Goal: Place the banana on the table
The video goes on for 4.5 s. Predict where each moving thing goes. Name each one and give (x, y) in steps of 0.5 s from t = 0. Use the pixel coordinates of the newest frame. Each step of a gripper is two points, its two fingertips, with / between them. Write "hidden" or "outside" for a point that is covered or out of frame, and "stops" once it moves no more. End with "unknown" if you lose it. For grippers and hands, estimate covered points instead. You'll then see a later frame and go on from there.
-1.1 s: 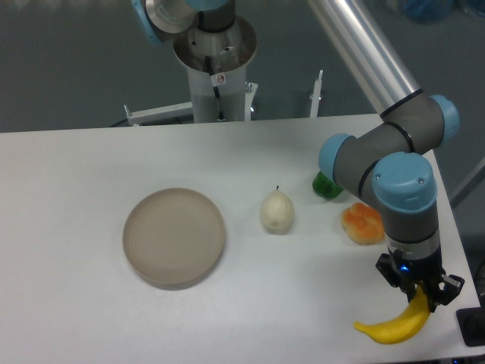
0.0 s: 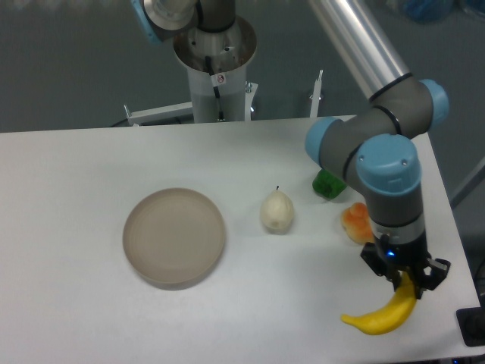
yellow banana: (390, 307) (337, 333) (316, 347) (328, 313) (330, 292) (322, 286) stops
gripper: (418, 295)/(400, 290) (355, 312)/(337, 311) (334, 324)/(317, 323) (359, 290)/(346, 283) (356, 282)/(342, 275) (341, 279)/(327, 274) (339, 277)/(325, 272) (346, 278)/(319, 267) (388, 278)/(344, 265) (430, 277)/(382, 257)

